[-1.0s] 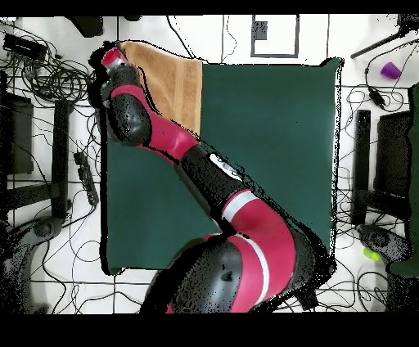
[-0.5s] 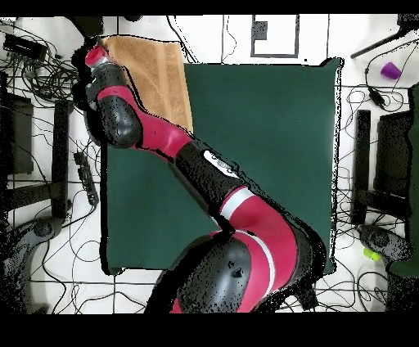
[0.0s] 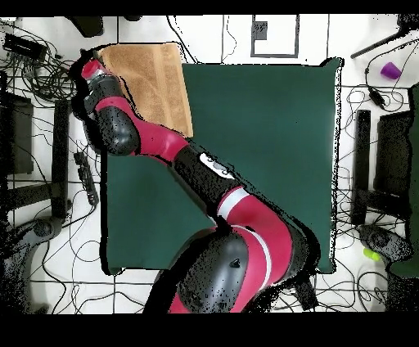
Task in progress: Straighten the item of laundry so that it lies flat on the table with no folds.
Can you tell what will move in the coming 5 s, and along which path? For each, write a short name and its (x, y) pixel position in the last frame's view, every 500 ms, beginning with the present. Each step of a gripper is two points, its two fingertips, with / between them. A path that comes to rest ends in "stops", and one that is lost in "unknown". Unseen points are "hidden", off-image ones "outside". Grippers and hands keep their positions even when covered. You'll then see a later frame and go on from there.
gripper: (94, 50)/(95, 50) (96, 54)/(96, 54) (108, 50)/(108, 50) (110, 48)/(113, 50) (105, 45)/(116, 54) (109, 46)/(119, 55) (113, 37)/(123, 47) outside/(131, 1) outside outside (211, 26)/(218, 41)

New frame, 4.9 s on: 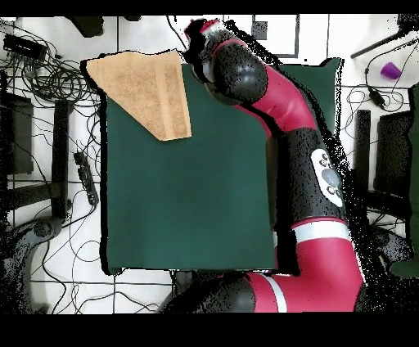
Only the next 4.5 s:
gripper: (214, 32)/(222, 46) (227, 52)/(235, 65) (226, 46)/(234, 59) (213, 24)/(223, 37) (186, 10)/(198, 23) (217, 32)/(226, 44) (239, 52)/(246, 63) (177, 69)/(188, 77) (155, 72)/(167, 79) (221, 67)/(230, 76)

